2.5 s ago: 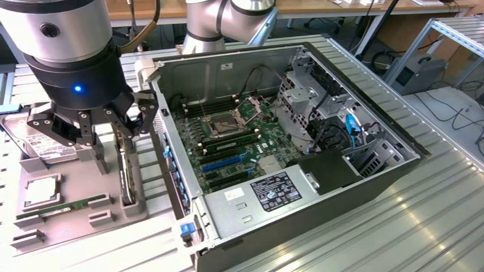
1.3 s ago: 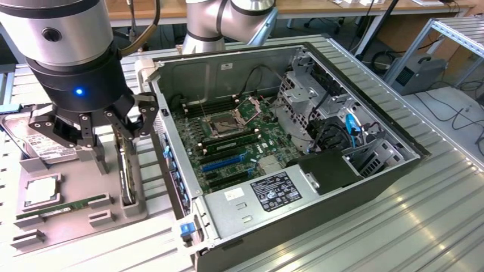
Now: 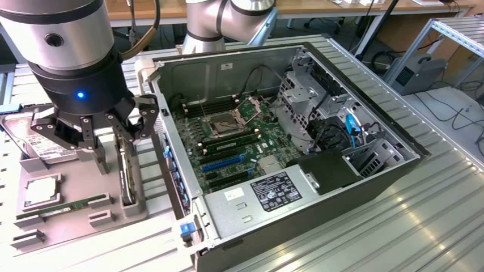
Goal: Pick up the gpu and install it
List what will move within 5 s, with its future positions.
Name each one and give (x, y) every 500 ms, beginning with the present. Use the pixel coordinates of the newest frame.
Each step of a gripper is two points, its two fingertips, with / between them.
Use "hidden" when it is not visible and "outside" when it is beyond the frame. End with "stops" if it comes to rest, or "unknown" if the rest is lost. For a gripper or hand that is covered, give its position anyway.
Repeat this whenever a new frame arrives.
gripper: (132, 152)/(104, 157) (132, 153)/(105, 158) (133, 154)/(105, 159) (134, 158)/(107, 163) (134, 159)/(108, 164) stops

